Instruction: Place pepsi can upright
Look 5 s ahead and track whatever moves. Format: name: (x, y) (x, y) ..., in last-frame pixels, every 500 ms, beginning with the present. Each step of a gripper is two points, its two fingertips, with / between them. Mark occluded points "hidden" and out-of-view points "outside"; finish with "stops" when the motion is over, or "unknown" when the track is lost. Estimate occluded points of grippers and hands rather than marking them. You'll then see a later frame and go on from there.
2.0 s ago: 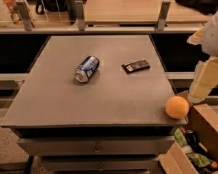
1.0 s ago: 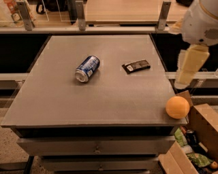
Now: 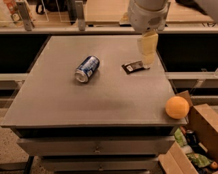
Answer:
robot gripper with yellow fingers: (146, 67)/(120, 22) (138, 70)/(107, 30) (131, 72)/(97, 36) (124, 73)/(87, 42) (118, 74)/(77, 48) (112, 75)/(71, 52) (109, 76)/(70, 55) (102, 77)/(78, 62) (99, 77)/(82, 65) stops

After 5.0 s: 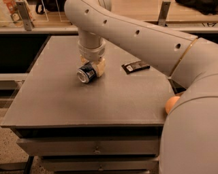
blue pepsi can: (90, 70) (90, 70) (90, 70) (92, 69) (96, 69) (95, 68) (94, 68) (95, 67) (95, 67) (94, 67) (93, 69)
robot gripper with yellow fingers: (98, 76)/(83, 66) (99, 74)/(83, 66) (100, 72)/(82, 66) (102, 71)/(83, 66) (106, 70)/(87, 66) (104, 69)/(85, 67) (103, 70)/(83, 67) (103, 68)/(84, 66) (104, 66)/(83, 66) (103, 65)/(83, 67) (102, 67)/(83, 71)

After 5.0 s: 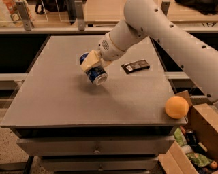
blue pepsi can: (93, 69) (91, 69) (92, 69) (93, 69) (96, 71) (101, 73) (106, 75) (106, 74) (108, 69) (111, 68) (114, 67)
robot gripper with yellow fingers: (102, 67)/(83, 71) (99, 66)/(81, 72) (99, 66)/(82, 73) (98, 64)/(84, 74) (100, 65)/(88, 76) (103, 66)/(93, 78) (107, 67)/(98, 81) (106, 65)/(98, 79) (107, 60)/(101, 75) (110, 59)/(105, 75) (113, 58)/(108, 75)

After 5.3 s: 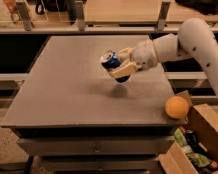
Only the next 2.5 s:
blue pepsi can: (115, 67) (121, 68) (127, 72) (131, 73) (133, 74) (133, 74)
robot gripper with yellow fingers: (115, 57)/(111, 74) (121, 58)/(116, 76) (128, 61)/(122, 79) (133, 63)/(126, 80) (135, 64)/(127, 82) (135, 62)/(129, 86)

